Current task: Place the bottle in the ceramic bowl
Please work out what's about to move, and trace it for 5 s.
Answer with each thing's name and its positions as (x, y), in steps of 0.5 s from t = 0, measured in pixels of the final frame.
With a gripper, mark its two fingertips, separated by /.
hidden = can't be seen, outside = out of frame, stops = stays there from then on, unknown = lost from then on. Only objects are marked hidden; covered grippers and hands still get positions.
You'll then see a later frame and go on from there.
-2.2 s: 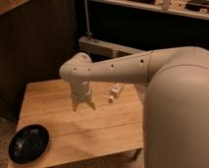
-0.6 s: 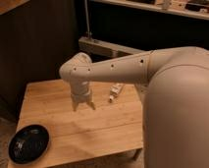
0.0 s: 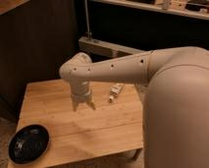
robot's right gripper: (74, 109)/(95, 107) (74, 109)/(95, 107) (74, 109)/(95, 107) (79, 102)/(99, 101) (90, 87)/(108, 88) (98, 80)/(115, 82) (103, 81)/(119, 84) (107, 81)/(122, 85) (108, 82)/(123, 87) (109, 81)/(123, 85) (108, 80)/(123, 84)

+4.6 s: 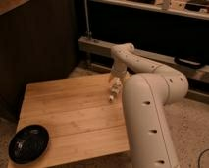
white labeled bottle: (117, 89) (117, 89) (117, 89) (116, 89) (114, 89) (99, 91) (83, 92) (63, 98) (50, 102) (49, 103) (47, 104)
robot's right gripper: (109, 80)/(123, 85) (108, 81)/(122, 85) (107, 85)/(121, 89) (108, 87)/(120, 90) (110, 88)/(115, 90) (101, 88)/(106, 88) (83, 92)/(89, 91) (65, 98)/(72, 95) (51, 104)/(57, 100) stops

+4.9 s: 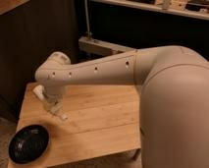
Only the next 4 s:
white labeled bottle: (49, 103) (38, 107) (27, 110) (19, 122) (19, 127) (17, 132) (18, 135) (21, 135) (22, 136)
robot's right gripper: (51, 104)/(57, 100) (45, 106)/(50, 100) (33, 112)/(36, 106) (19, 124)/(21, 117) (25, 129)/(26, 122) (21, 132)/(22, 126) (22, 137)/(22, 130) (25, 141)/(27, 126) (26, 145)/(28, 124)

